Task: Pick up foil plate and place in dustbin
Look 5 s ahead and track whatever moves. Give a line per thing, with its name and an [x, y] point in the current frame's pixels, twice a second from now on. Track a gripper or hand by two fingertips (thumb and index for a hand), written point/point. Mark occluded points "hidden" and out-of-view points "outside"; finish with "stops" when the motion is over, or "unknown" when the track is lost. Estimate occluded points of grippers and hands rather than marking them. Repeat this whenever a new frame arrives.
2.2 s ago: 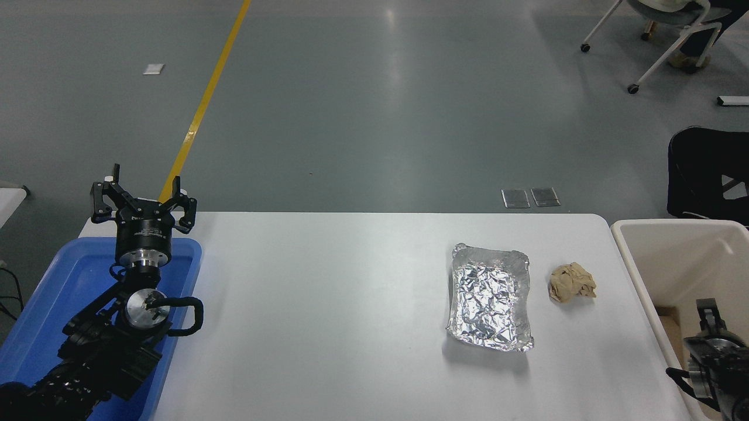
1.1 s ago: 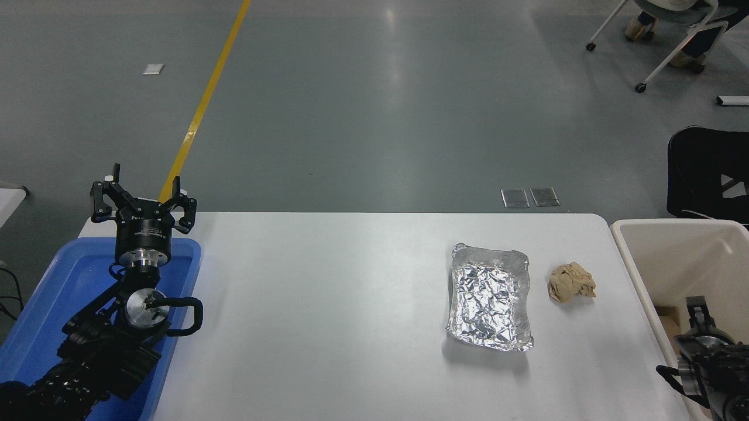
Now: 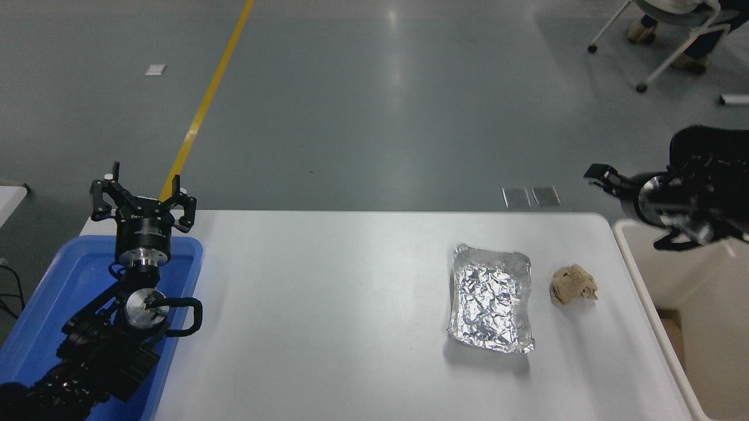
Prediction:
aluminium foil plate: [491, 299] [490, 298] [489, 298] [489, 298] [489, 298] [489, 297] [489, 298] [487, 297] [491, 286] [527, 268] [562, 247]
robot's right gripper: [597, 184]/[639, 212] [570, 188]/[626, 205] [571, 197]/[633, 212] [573, 224]/[635, 237] [552, 276]/[606, 286] [518, 294]/[565, 306] [493, 304]/[533, 315] [507, 303]/[507, 303] [513, 295]/[513, 295] [561, 276]/[561, 276] [605, 252]/[605, 252]

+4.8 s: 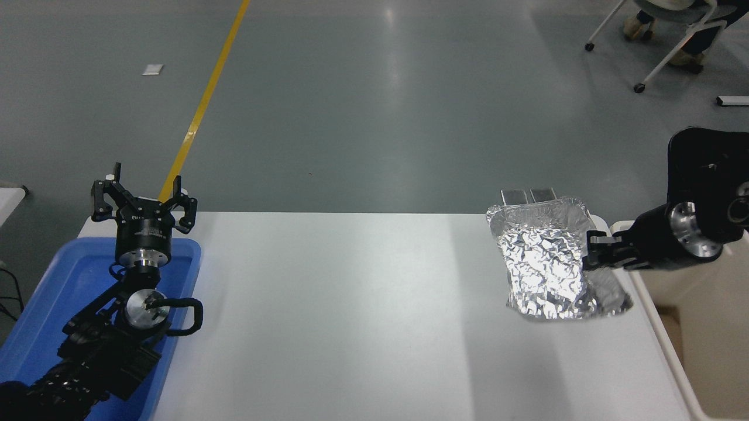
aluminium foil plate: [554, 260] [574, 229] [598, 217] [635, 204] [665, 222] [693, 272] [700, 296] [669, 330] hidden hidden hidden
human hand: outside outside outside outside outside [727, 115]/[715, 128] [737, 128]/[714, 135] [734, 125]/[713, 131] [742, 112]/[724, 116] outside outside
robot's right gripper: [591, 265]/[591, 265] [613, 233]/[613, 233] [636, 226]/[636, 226] [668, 220]/[668, 220] [694, 242]/[694, 242] [721, 297]/[721, 297] [724, 306]/outside [723, 299]/outside [664, 237]/[699, 271] [575, 211]/[618, 232] [551, 218]/[603, 236]

